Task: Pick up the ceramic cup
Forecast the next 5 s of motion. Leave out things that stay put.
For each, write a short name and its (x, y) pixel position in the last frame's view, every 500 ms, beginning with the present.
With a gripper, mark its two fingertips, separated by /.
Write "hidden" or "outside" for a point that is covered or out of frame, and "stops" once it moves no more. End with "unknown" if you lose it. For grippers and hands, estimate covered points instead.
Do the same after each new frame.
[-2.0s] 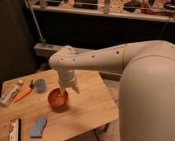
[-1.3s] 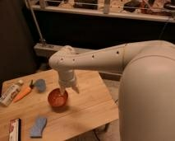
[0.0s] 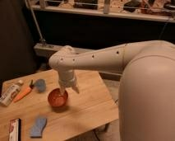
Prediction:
robot's right gripper: (61, 92)/(78, 90) (61, 92)/(78, 90) (61, 92)/(78, 90) (61, 92)/(78, 90) (61, 92)/(78, 90) (61, 92)/(78, 90) (61, 92)/(78, 90) (61, 92)/(78, 90) (61, 92)/(78, 90) (62, 87)/(79, 86) (62, 80)/(78, 79)

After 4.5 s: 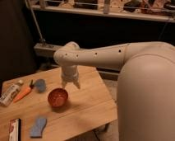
robot's right gripper: (62, 87)/(79, 86) (62, 80)/(78, 79) (57, 73)/(72, 72) (49, 69)/(65, 70) (49, 66)/(65, 69) (49, 65)/(65, 68) (49, 65)/(65, 68) (52, 64)/(67, 69) (51, 68)/(65, 74) (52, 72)/(66, 80) (53, 72)/(66, 80)

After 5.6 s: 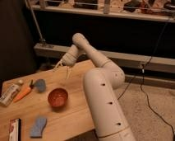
robot's right gripper: (52, 72)/(65, 81) (51, 70)/(63, 81) (51, 70)/(61, 83) (51, 74)/(61, 86) (51, 74)/(61, 85) (51, 74)/(61, 85) (48, 74)/(57, 86) (51, 68)/(56, 81) (58, 69)/(58, 82) (55, 75)/(57, 89) (57, 71)/(60, 85)

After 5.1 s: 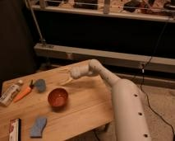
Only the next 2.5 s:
robot's right gripper: (57, 71)/(60, 84) (55, 71)/(58, 84) (51, 70)/(56, 83) (48, 70)/(53, 83) (45, 71)/(50, 83) (42, 72)/(48, 84)

